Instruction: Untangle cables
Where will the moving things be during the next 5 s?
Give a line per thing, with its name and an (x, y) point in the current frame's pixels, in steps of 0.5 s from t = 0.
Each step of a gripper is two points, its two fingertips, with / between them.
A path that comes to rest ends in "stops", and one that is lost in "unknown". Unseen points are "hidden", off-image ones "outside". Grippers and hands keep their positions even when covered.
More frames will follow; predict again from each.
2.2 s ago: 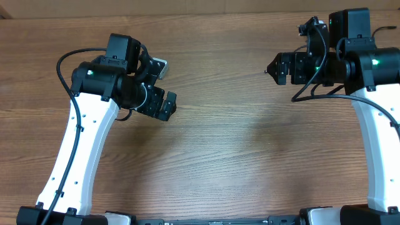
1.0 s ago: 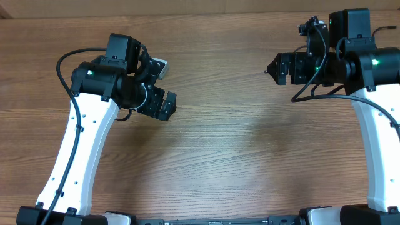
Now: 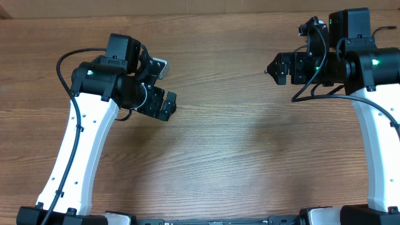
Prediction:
robot's left gripper: (145, 99)/(175, 109) (139, 97)/(172, 110) (125, 105)/(162, 123) (115, 119)/(155, 140) (124, 128)/(160, 147) (134, 119)/(168, 139) (124, 120)/(160, 134) (117, 130)/(148, 131) (109, 132)/(142, 131) stops

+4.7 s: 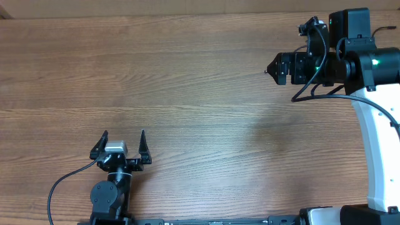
robot's right gripper: (270, 71)/(302, 69) (270, 71)/(302, 69) (270, 71)/(302, 69) (274, 70)/(307, 69) (270, 67)/(302, 64) (265, 84)/(295, 81) (264, 110)/(292, 104) (266, 124)/(294, 117) (269, 128)/(297, 122) (271, 133)/(300, 125) (281, 128)/(314, 124)

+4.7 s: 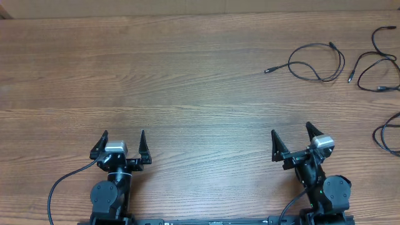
robot's right gripper: (275, 131)/(306, 124) (283, 127)/(316, 124) stops

